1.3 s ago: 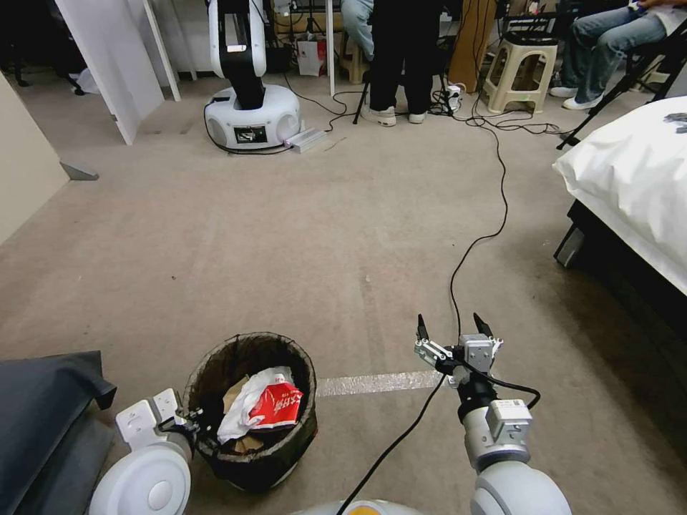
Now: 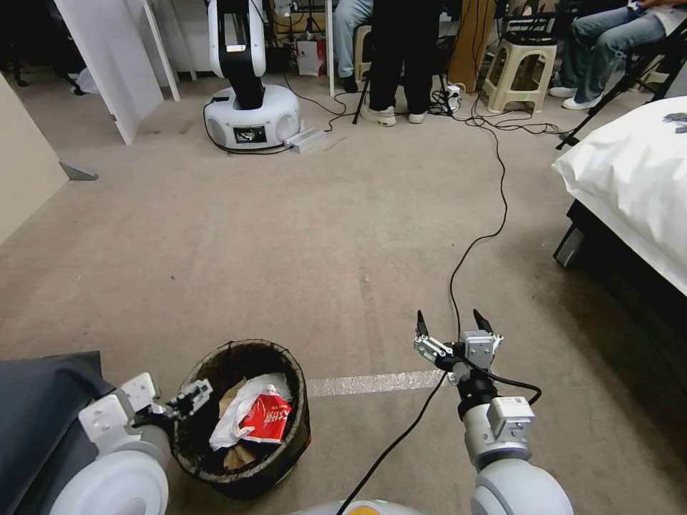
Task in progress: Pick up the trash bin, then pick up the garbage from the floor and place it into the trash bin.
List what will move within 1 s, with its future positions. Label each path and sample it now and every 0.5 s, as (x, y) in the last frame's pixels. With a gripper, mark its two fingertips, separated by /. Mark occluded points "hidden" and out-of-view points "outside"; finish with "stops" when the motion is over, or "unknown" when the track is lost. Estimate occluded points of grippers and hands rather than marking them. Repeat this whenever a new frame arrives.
robot's left gripper: (171, 429)/(222, 396) (143, 409)/(199, 376) (77, 319)/(156, 320)
robot's right gripper: (475, 314)/(421, 315) (474, 312)/(420, 313) (499, 309)/(441, 308)

